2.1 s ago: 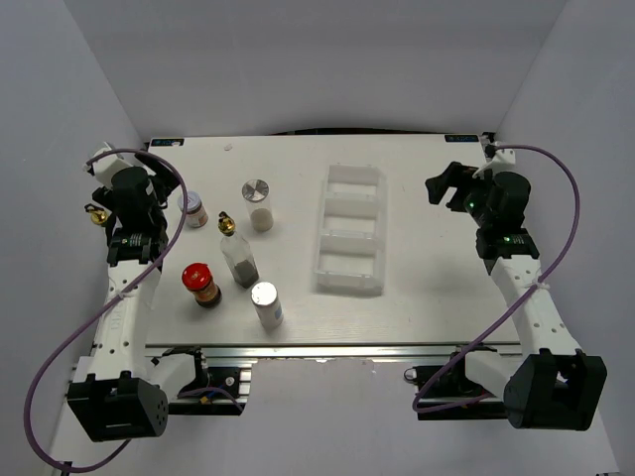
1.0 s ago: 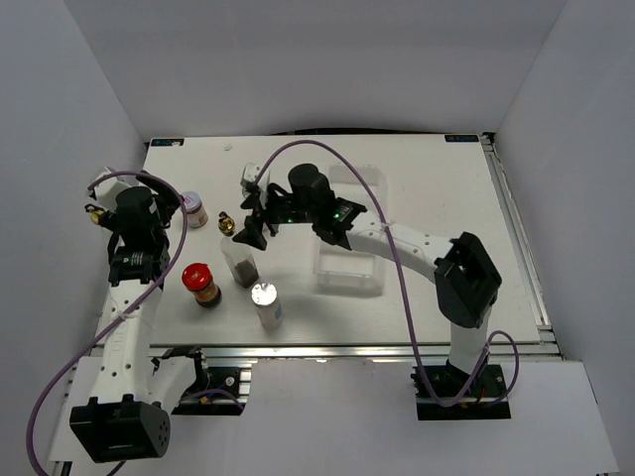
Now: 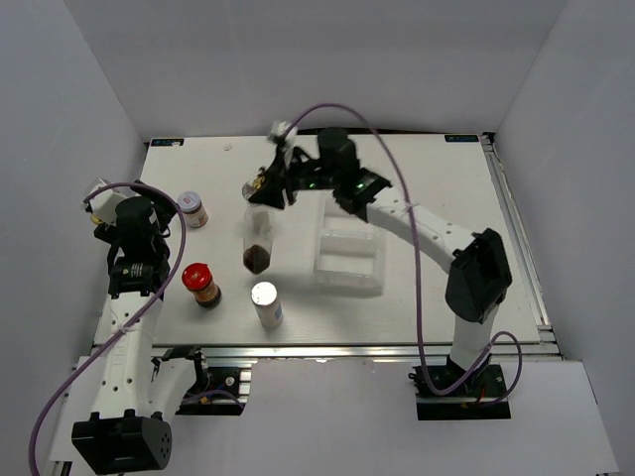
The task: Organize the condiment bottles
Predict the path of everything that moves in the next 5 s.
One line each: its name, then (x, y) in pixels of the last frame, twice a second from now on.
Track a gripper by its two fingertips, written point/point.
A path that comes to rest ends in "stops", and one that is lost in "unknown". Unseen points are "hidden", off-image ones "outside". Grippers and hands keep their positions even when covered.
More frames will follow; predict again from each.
gold-spout bottle with dark contents: (259, 226) (346, 151) (345, 135) (351, 143) (346, 152) (340, 157) stops
robot's left gripper: (135, 225)/(159, 197) (135, 225)/(159, 197) (137, 226)/(161, 198) (135, 228)/(158, 199) (131, 230)/(153, 200) (129, 237)/(150, 206) (120, 232)/(142, 202) (109, 234)/(133, 206) (90, 232)/(115, 206) (98, 222)/(109, 211) (99, 209)/(111, 198)
robot's right gripper: (248, 198)/(251, 187) (326, 109)/(335, 100) (340, 103)/(352, 98) (343, 104)/(355, 100) (335, 118)/(348, 114) (331, 131)/(348, 126) (330, 127)/(360, 119) (356, 119)/(389, 110) (375, 125)/(411, 117) (388, 134)/(426, 127) (395, 140)/(433, 131)

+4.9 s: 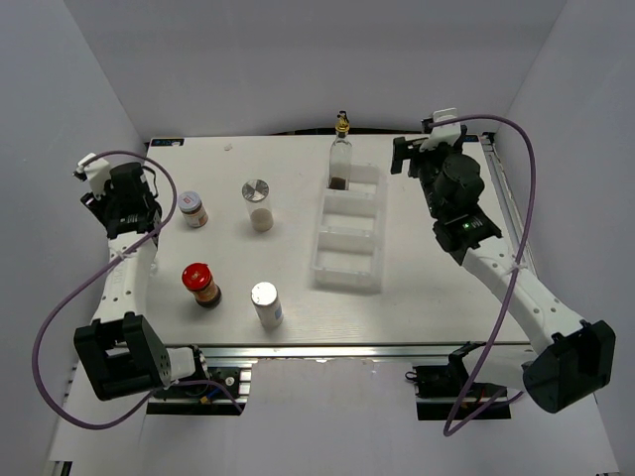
clear gold-spout bottle: (125, 243) (127, 174) (213, 178) (274, 183) (284, 185) (352, 170) (380, 151) (369, 141) (364, 148) (364, 155) (364, 157)
robot's left gripper: (99, 217)/(111, 207) (87, 153)/(100, 140) (210, 131)/(225, 126) (259, 144)/(275, 143) (250, 139)/(287, 136) (235, 173)/(271, 171) (224, 188)/(260, 177) (203, 191)/(234, 175) (207, 190)/(238, 175) (208, 191)/(240, 177) (210, 194)/(241, 180)
robot's right gripper: (395, 139)/(433, 132) (357, 159)/(385, 132) (291, 209)/(302, 173) (264, 193)/(278, 162) (261, 187)/(274, 163) (335, 183)/(355, 168) (367, 144)/(390, 136) (353, 137)/(372, 125) (351, 147)/(367, 135) (350, 161)/(365, 149) (351, 161)/(370, 146)

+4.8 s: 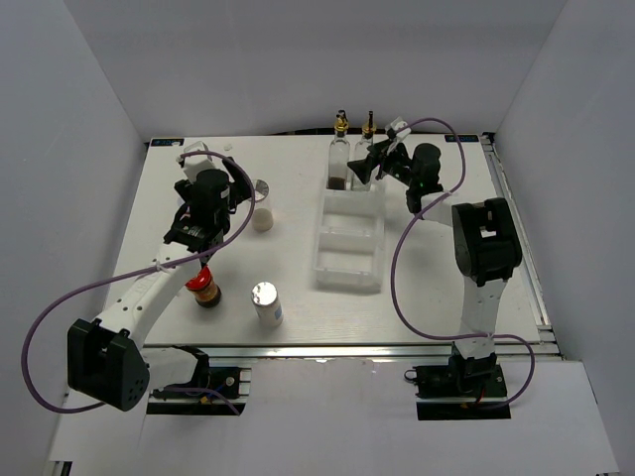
glass shaker with beige powder: (258, 205) (258, 205) (258, 205) (259, 205) (292, 197) (328, 193) (337, 200) stops
white shaker with blue label: (267, 305) (267, 305) (267, 305) (267, 305) (267, 305) (267, 305) (267, 305) (267, 305) (266, 305) (262, 306) (289, 254)
robot's left gripper: (210, 193)/(241, 178) (214, 195)/(245, 182) (237, 193)/(268, 187) (246, 188)/(271, 186) (282, 173)/(309, 175) (317, 169)/(343, 174) (323, 184)/(352, 190) (320, 173)/(352, 179) (226, 197)/(258, 185) (194, 218)/(224, 198) (193, 221)/(222, 201)
robot's right gripper: (348, 162)/(367, 146) (358, 155)/(379, 140) (369, 170)/(393, 157) (385, 195)/(411, 186) (410, 202)/(440, 201) (413, 202)/(443, 202) (403, 210)/(433, 205) (370, 246)/(386, 220) (295, 308)/(292, 276) (261, 318)/(258, 291) (274, 275)/(281, 253)

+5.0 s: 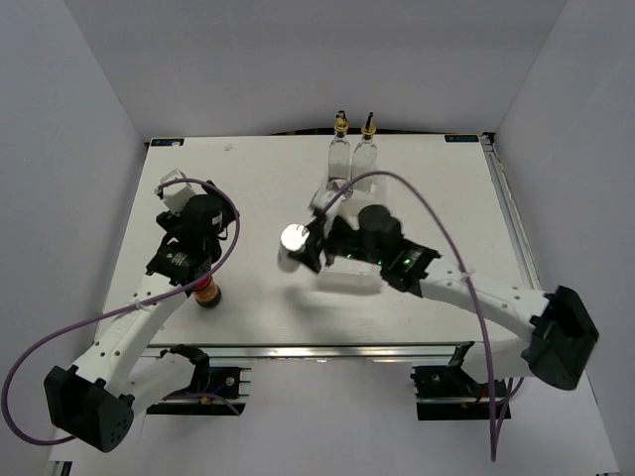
white shaker with blue label: (292, 248) (353, 203) (380, 185) (376, 196) (366, 206) (362, 209) stops
red-lidded sauce jar: (201, 286) (201, 286) (201, 286) (201, 286) (201, 286) (201, 286) (208, 281) (266, 252) (321, 238) (330, 245) (331, 245)
robot's left gripper: (193, 221)/(223, 201) (198, 219)/(228, 201) (200, 221)/(230, 204) (198, 237)/(228, 218) (183, 259)/(213, 240) (175, 280)/(207, 263) (188, 284)/(213, 270) (238, 238)/(265, 231) (310, 230)/(336, 235) (315, 235)/(340, 242) (312, 221)/(345, 229)
robot's right gripper: (287, 252)/(298, 231) (375, 176)/(396, 170) (371, 175)/(391, 170) (370, 190)/(390, 185) (358, 202)/(375, 195) (358, 196)/(383, 187) (386, 186)/(416, 183) (423, 190)/(455, 197) (429, 192)/(461, 200) (424, 196)/(455, 202) (422, 201)/(453, 207)

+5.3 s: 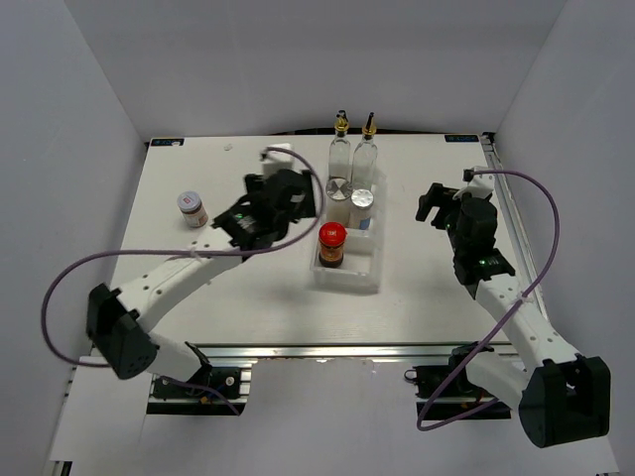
small white-lidded jar: (192, 209) (192, 209) (198, 207) (248, 197) (297, 188) (352, 218) (365, 246) (363, 247) (359, 252) (351, 255) (350, 256)
robot's left gripper: (269, 200)/(305, 197) (178, 219)/(206, 203) (180, 211)/(207, 199) (181, 199)/(201, 191) (242, 167)/(266, 163) (359, 207)/(381, 219) (359, 230)/(379, 244) (361, 230)/(380, 243) (355, 233)/(375, 246) (356, 232)/(379, 247) (362, 210)/(391, 228)

